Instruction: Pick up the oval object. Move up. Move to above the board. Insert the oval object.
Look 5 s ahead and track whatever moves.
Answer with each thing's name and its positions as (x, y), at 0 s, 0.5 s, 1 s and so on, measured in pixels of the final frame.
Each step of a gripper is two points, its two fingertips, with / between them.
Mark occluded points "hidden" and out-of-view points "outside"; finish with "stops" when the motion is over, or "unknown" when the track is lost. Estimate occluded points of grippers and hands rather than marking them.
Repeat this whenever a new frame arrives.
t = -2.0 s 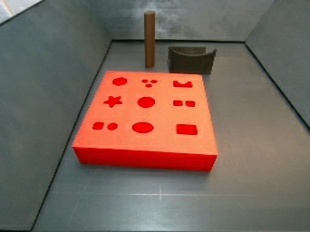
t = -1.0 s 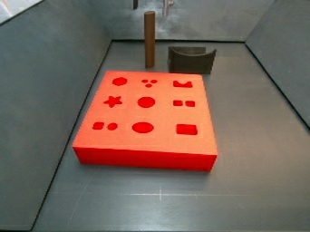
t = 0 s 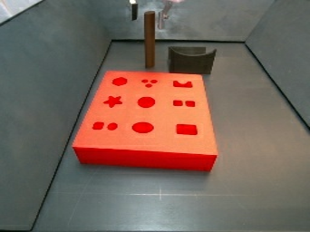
brown oval peg: (150, 39) (147, 38) (147, 38) (146, 35) (146, 29) (142, 19) (131, 8) (129, 4) (132, 7) (135, 12) (137, 16)
gripper: (161, 29)/(137, 22) (154, 29)/(144, 25) (154, 29)/(143, 26) (154, 26)/(143, 23) (154, 15)/(142, 12) outside outside outside outside outside outside

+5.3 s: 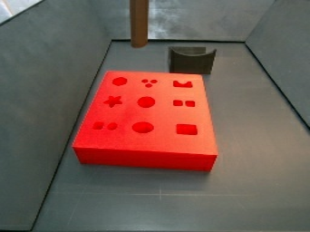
brown oval peg: (139, 18) (137, 25) (138, 31) (140, 39) (149, 56) (158, 62) (158, 62) (158, 62) (161, 62) (157, 66) (154, 77)
gripper: outside outside outside (143, 16)/(137, 9) (151, 40)/(149, 30) (160, 48)/(159, 38) (161, 48)/(159, 38) (161, 47)/(159, 38) (163, 48)/(162, 38) (163, 49)/(161, 39) (156, 65)/(155, 54)

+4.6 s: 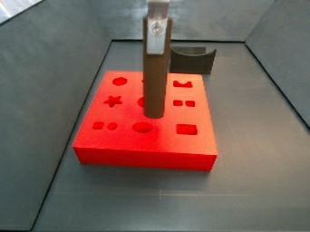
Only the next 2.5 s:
brown oval peg: (156, 67) (153, 79) (144, 85) (143, 86) (143, 89) (145, 97)
gripper: (159, 52)/(158, 42) (154, 67)/(153, 56) (145, 73)/(145, 61) (145, 73)/(144, 61) (147, 78)/(144, 65) (148, 87)/(146, 75)

